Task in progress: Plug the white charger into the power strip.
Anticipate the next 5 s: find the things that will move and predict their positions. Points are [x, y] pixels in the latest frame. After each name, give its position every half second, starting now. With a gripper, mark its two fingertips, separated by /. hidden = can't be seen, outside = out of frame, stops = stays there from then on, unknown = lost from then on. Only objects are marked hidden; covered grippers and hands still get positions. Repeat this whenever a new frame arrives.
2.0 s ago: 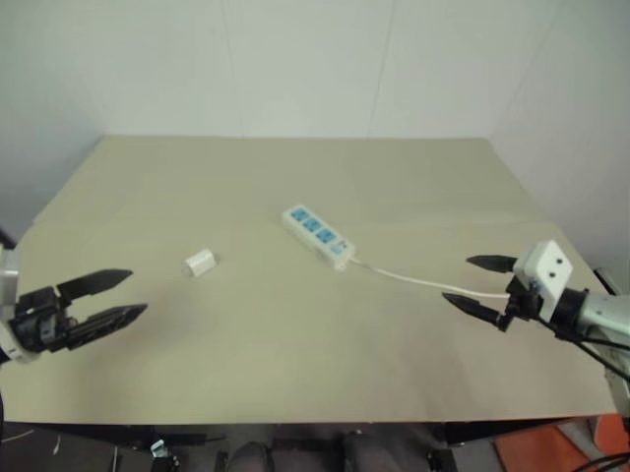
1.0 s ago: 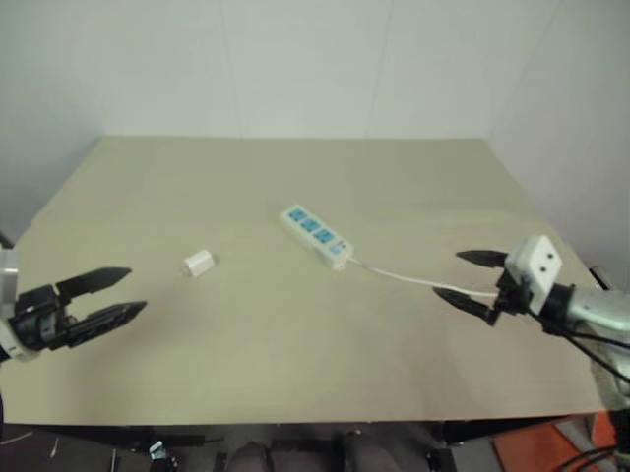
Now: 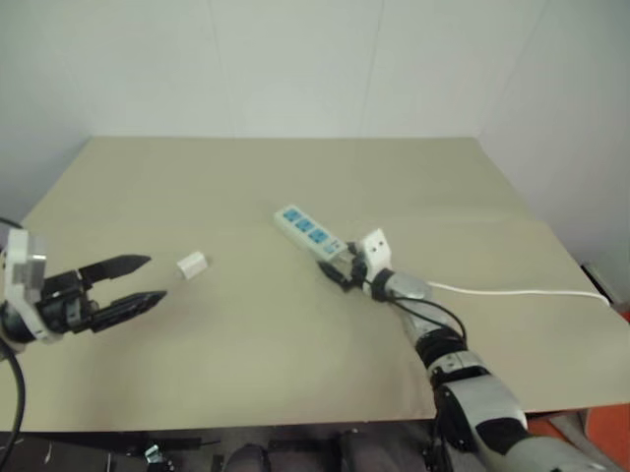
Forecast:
white power strip with blue sockets: [310, 236] [309, 235] [319, 263] [303, 297] [277, 311] [260, 319] stops
white charger: [193, 265] [190, 265] [192, 265] [193, 265] [193, 265] [193, 265] [193, 265] [191, 264] [242, 205] [259, 238] [280, 276]
left gripper: [152, 258]/[167, 292] [152, 257]/[167, 291] [154, 226]/[174, 258] [168, 219]/[193, 245] [176, 241]/[202, 261] [181, 256]/[206, 271] [180, 256]/[205, 271] [185, 259]/[197, 267] [245, 197]/[254, 202] [259, 224]/[267, 234] [280, 259]/[286, 274]
right gripper: [342, 242]/[317, 261] [340, 244]/[316, 258] [359, 261]/[339, 285] [348, 281]/[335, 315] [321, 292]/[313, 328] [305, 297]/[297, 334] [302, 296]/[293, 333] [302, 297]/[294, 333] [303, 297]/[295, 334] [305, 299]/[297, 337] [306, 302]/[298, 338]

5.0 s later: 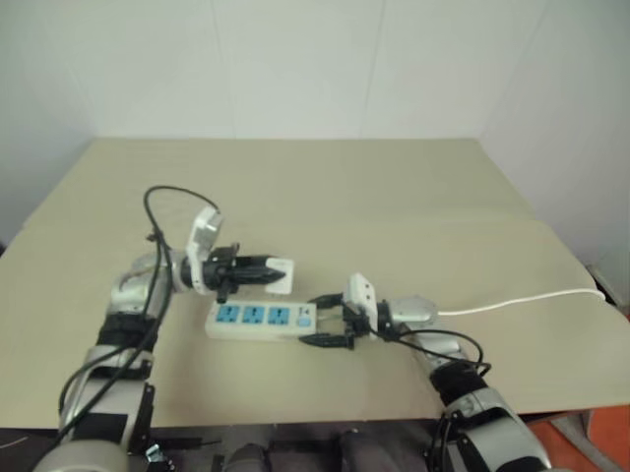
white power strip with blue sockets: [261, 320] [262, 324] [262, 324] [262, 324] [263, 324] [265, 324] [267, 326] [267, 327] [265, 329] [263, 333] [262, 334]
white charger: [280, 276] [282, 294] [282, 305] [282, 312] [281, 313] [281, 314] [282, 317] [282, 318] [280, 320] stops
left gripper: [280, 259]/[286, 274] [281, 277]/[289, 294] [282, 288]/[290, 305] [282, 294]/[288, 312] [282, 296]/[288, 314] [282, 298]/[288, 317] [283, 302]/[288, 320] [283, 304]/[288, 321] [275, 297]/[279, 319] [262, 285]/[262, 314] [266, 284]/[261, 321]
right gripper: [306, 302]/[298, 338] [307, 304]/[299, 341] [307, 304]/[299, 342] [307, 305]/[299, 343] [308, 304]/[300, 343] [310, 304]/[301, 342] [311, 307]/[302, 344] [311, 308]/[302, 346] [310, 310]/[302, 348] [309, 313]/[301, 351] [307, 314]/[299, 353]

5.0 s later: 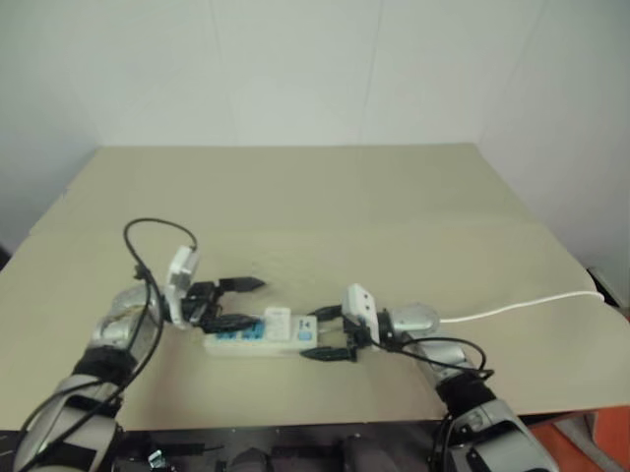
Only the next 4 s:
left gripper: [266, 284]/[261, 321] [282, 300]/[277, 337] [281, 306]/[282, 326] [279, 310]/[282, 326] [280, 312]/[282, 330] [279, 315]/[282, 334] [285, 308]/[279, 347] [231, 310]/[224, 354] [185, 298]/[185, 336]
right gripper: [307, 314]/[299, 353] [307, 314]/[299, 353] [307, 314]/[299, 353] [305, 316]/[298, 355] [305, 316]/[298, 355] [305, 317]/[298, 356] [304, 317]/[298, 356] [304, 316]/[298, 362] [343, 312]/[344, 355]

